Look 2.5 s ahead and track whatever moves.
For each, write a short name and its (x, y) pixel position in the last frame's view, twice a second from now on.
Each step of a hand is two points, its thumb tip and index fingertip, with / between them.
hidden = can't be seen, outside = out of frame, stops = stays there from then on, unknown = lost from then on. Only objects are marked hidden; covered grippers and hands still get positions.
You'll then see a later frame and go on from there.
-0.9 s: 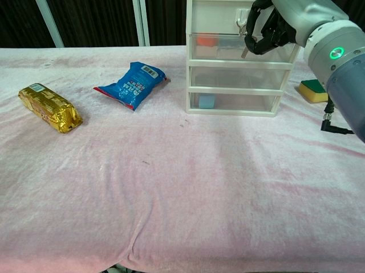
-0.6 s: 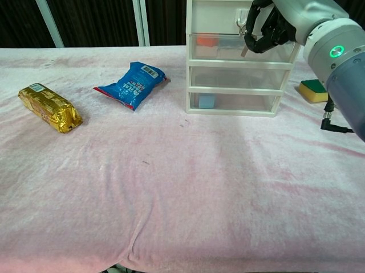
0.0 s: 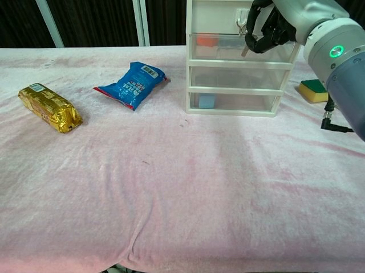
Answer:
metal keys on keyring: (246, 40) (247, 41) (245, 40) (239, 45) stops
right robot hand: (248, 37)/(249, 33) (248, 38)/(249, 34) (246, 37)/(247, 33) (242, 42)/(242, 35) (239, 44)/(238, 31) (258, 57)/(252, 36)

